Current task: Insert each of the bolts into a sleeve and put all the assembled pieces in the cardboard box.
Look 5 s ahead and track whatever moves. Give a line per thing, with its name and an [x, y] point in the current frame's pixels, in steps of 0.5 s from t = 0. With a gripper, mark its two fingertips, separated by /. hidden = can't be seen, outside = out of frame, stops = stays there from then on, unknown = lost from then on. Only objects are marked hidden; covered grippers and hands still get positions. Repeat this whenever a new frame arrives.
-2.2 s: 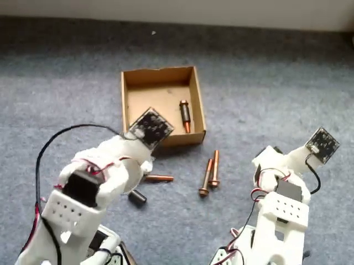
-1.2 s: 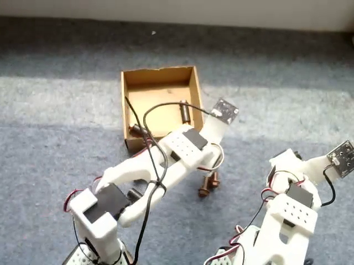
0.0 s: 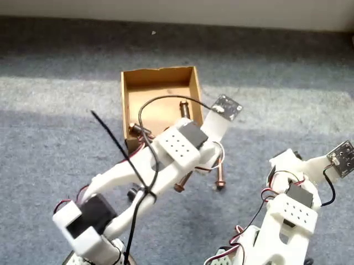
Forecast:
copper bolt: [189, 174] hidden hidden [136, 165] [136, 165] [136, 165] [136, 166] [137, 165] hidden hidden hidden
copper bolt: hidden hidden [154, 178] [150, 183] [148, 187] stops
black sleeve: [293, 157] [293, 157] [293, 157] [292, 157] [291, 156] [291, 156] [291, 156] [291, 156] [291, 156] [268, 147] [240, 136]
left gripper: [188, 168]/[195, 173] [170, 158]/[179, 158] [152, 147]/[163, 144] [118, 150]/[133, 148] [109, 153]/[125, 158] [116, 153]/[127, 166] [133, 156]/[132, 174] [139, 163]/[136, 180] [143, 167]/[139, 177] [140, 150]/[143, 155] [136, 128]/[146, 129]
right gripper: [287, 155]/[296, 163] [287, 155]/[296, 163] [287, 155]/[296, 163] [285, 154]/[295, 162] [284, 153]/[294, 162] [284, 153]/[294, 162] [284, 153]/[294, 162] [284, 153]/[294, 162] [284, 153]/[294, 162] [261, 146]/[272, 152] [231, 136]/[245, 139]

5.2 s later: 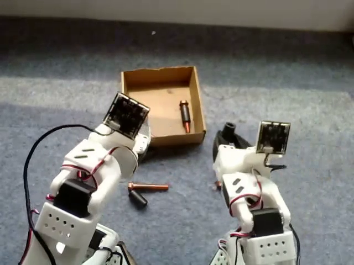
copper bolt: hidden hidden hidden [148, 135] [157, 142] [166, 148] [174, 137] [181, 113] [185, 108] [176, 119] [165, 123]
black sleeve: [228, 132] [201, 138] [174, 145] [153, 150] [160, 150] [167, 151] [173, 136] [180, 112] [185, 106] [175, 116] [164, 122]
copper bolt in black sleeve: [185, 116] [185, 116] [185, 116] [185, 116] [185, 116] [185, 116] hidden hidden hidden [153, 121] [150, 124]
left gripper: [135, 119]/[148, 119] [135, 121]/[149, 121] [135, 124]/[150, 123] [132, 126]/[149, 125] [118, 125]/[140, 127] [105, 125]/[132, 129] [91, 131]/[120, 134] [77, 142]/[104, 141] [69, 149]/[95, 145] [69, 149]/[95, 145] [56, 152]/[81, 146]
right gripper: [220, 132]/[234, 134] [193, 140]/[207, 138] [167, 149]/[180, 141] [147, 155]/[159, 144] [153, 154]/[166, 144] [159, 152]/[172, 144] [165, 138]/[179, 131] [173, 115]/[186, 110] [179, 108]/[191, 104] [183, 114]/[201, 109] [179, 145]/[196, 138]

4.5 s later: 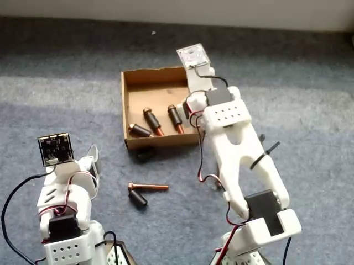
copper bolt: [176, 119] [165, 123] stops
copper bolt: [148, 187] [148, 187] [148, 187] hidden hidden [148, 187] [148, 187] [148, 187] [148, 187] [148, 187] [143, 180]
black sleeve: [175, 116] [164, 122] stops
black sleeve: [138, 199] [138, 199] hidden hidden hidden [175, 153] [227, 146] [254, 142] [271, 141] [270, 143] [269, 144]
left gripper: [69, 149]/[95, 145] [56, 152]/[81, 146] [53, 152]/[77, 146] [53, 152]/[76, 145] [53, 152]/[76, 145] [64, 144]/[89, 139] [99, 148]/[123, 152] [119, 159]/[143, 165] [133, 172]/[157, 178] [126, 190]/[148, 195] [113, 179]/[130, 179]
right gripper: [183, 114]/[201, 109] [179, 145]/[196, 138] [144, 185]/[159, 172] [133, 203]/[146, 189] [134, 204]/[144, 193] [163, 167]/[175, 161] [220, 147]/[233, 149] [246, 142]/[259, 148] [263, 139]/[275, 148] [262, 141]/[274, 150] [261, 141]/[273, 151]

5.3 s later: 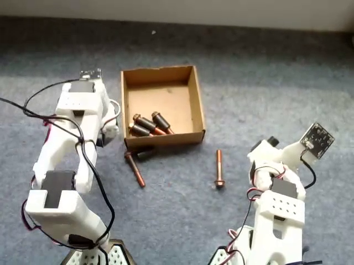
copper bolt: [135, 169] [135, 169] [135, 169] [135, 169] [132, 166] [123, 149] [114, 132] [122, 126] [136, 134] [140, 140] [141, 144]
black sleeve: [269, 144] [269, 144] [269, 144] [269, 144] [264, 143] [234, 143] [189, 154] [159, 165] [150, 167] [150, 162] [146, 156]
left gripper: [100, 146]/[111, 141] [121, 161]/[132, 158] [120, 163]/[138, 165] [121, 167]/[137, 168] [125, 160]/[135, 161] [117, 141]/[128, 142] [108, 129]/[121, 130] [112, 126]/[127, 125] [124, 132]/[139, 130] [128, 136]/[143, 134] [130, 140]/[145, 138]
right gripper: [261, 141]/[273, 151] [261, 141]/[273, 151] [261, 141]/[273, 151] [261, 141]/[273, 151] [256, 141]/[268, 150] [226, 143]/[240, 148] [182, 159]/[196, 157] [152, 171]/[167, 164] [143, 174]/[158, 164] [144, 170]/[157, 157] [142, 165]/[153, 150]

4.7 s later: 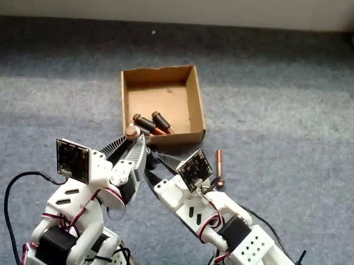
copper bolt: [139, 141] [142, 146] [143, 155] [179, 137] [181, 115] [179, 117] [177, 119] [175, 119] [174, 119] stops
black sleeve: [150, 158] [144, 154] [144, 156] [179, 138] [180, 114] [178, 115] [176, 117] [174, 117] [173, 117] stops
left gripper: [127, 137]/[143, 134] [131, 142]/[147, 140] [119, 139]/[148, 144] [79, 146]/[106, 140] [72, 161]/[86, 161] stops
right gripper: [144, 167]/[156, 153] [141, 163]/[152, 147] [139, 165]/[152, 148] [170, 139]/[185, 134] [172, 119]/[186, 114] [174, 122]/[190, 116] [176, 124]/[195, 118] [169, 132]/[188, 126] [155, 142]/[173, 137] [141, 153]/[158, 149] [140, 154]/[158, 153]

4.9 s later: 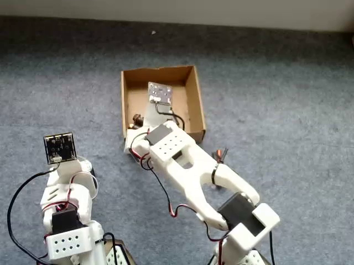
left gripper: [72, 160]/[85, 158] [72, 160]/[85, 158] [72, 160]/[85, 158] [72, 160]/[85, 158] [72, 160]/[85, 158] [72, 160]/[85, 158] [71, 159]/[83, 157] [70, 157]/[82, 155] [74, 156]/[87, 155] [122, 142]/[136, 146] [174, 150]/[189, 156]
right gripper: [140, 153]/[158, 152] [141, 157]/[157, 155] [168, 160]/[183, 157] [162, 161]/[177, 159] [156, 162]/[171, 161] [156, 162]/[170, 162] [158, 165]/[171, 165] [175, 167]/[186, 165] [230, 139]/[242, 142] [268, 155]/[278, 162] [284, 156]/[293, 165]

